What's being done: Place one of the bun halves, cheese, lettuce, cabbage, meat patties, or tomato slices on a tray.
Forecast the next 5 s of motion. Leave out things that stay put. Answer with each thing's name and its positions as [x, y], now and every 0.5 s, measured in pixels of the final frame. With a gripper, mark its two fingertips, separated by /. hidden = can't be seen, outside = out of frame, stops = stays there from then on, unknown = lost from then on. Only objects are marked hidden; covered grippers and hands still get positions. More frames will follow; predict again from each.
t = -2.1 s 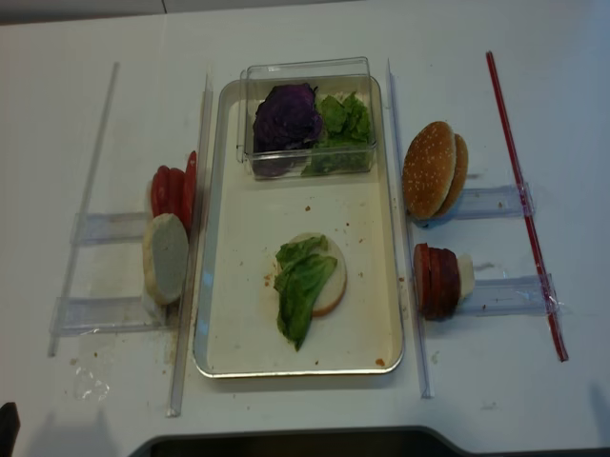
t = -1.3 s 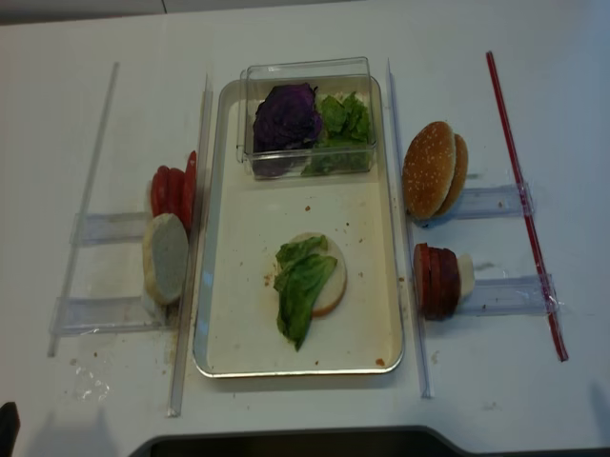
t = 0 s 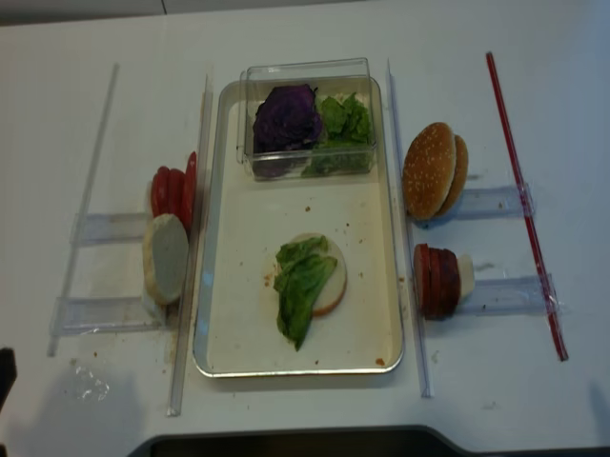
left gripper: [11, 348]/[0, 352] [90, 268]/[55, 266] [157, 199]/[125, 194] [200, 168]/[165, 160] [208, 179]/[169, 169] [214, 182]/[176, 172] [213, 187]/[179, 178] [205, 193]/[179, 185] [201, 193]/[181, 186] [197, 192]/[184, 187] [194, 190]/[182, 186]

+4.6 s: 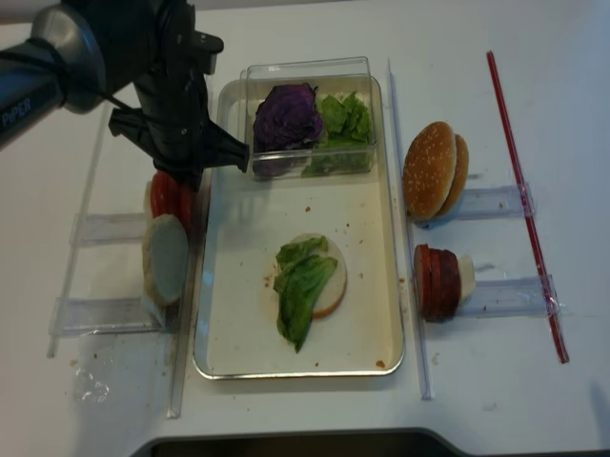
red tomato slice: [188, 194] [186, 194] [183, 191] [180, 187] [187, 168] [197, 157] [229, 187] [286, 210] [304, 228] [322, 246] [322, 242]
left gripper: [196, 191]/[184, 187] [194, 190]/[182, 185] [191, 185]/[180, 182] [187, 177]/[176, 174] [195, 161]/[183, 158] [203, 146]/[192, 144] [236, 178]/[230, 184] [289, 196]/[287, 204] [307, 212]/[304, 221] [324, 228]/[322, 237] [325, 224]/[322, 232]

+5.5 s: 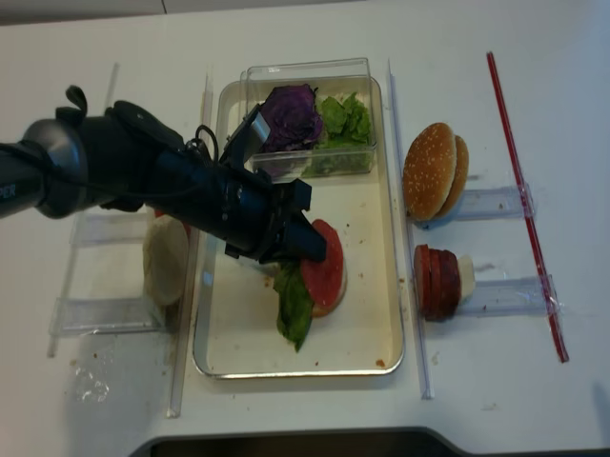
left gripper: [326, 247]/[322, 254] [323, 244]/[318, 251] [332, 238]/[311, 253] [336, 224]/[303, 239] [333, 198]/[295, 207] [287, 188]/[243, 184] [235, 174]/[186, 158] [182, 140]/[127, 127] [126, 160]/[63, 155] [92, 261]/[26, 264] [75, 351]/[13, 357]

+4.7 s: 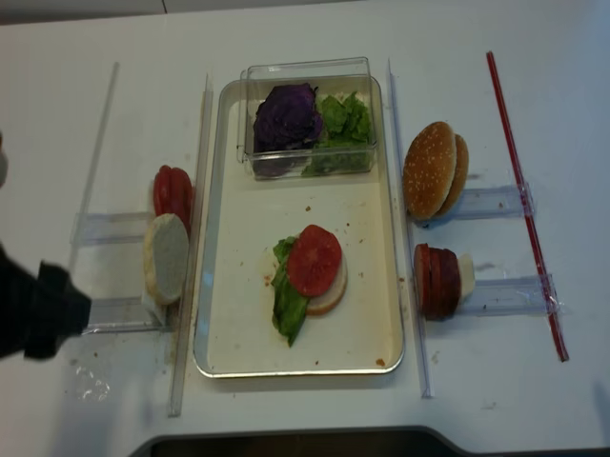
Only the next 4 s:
left gripper: [84, 319]/[19, 326] [69, 376]/[8, 381] [57, 418]/[0, 423] stops

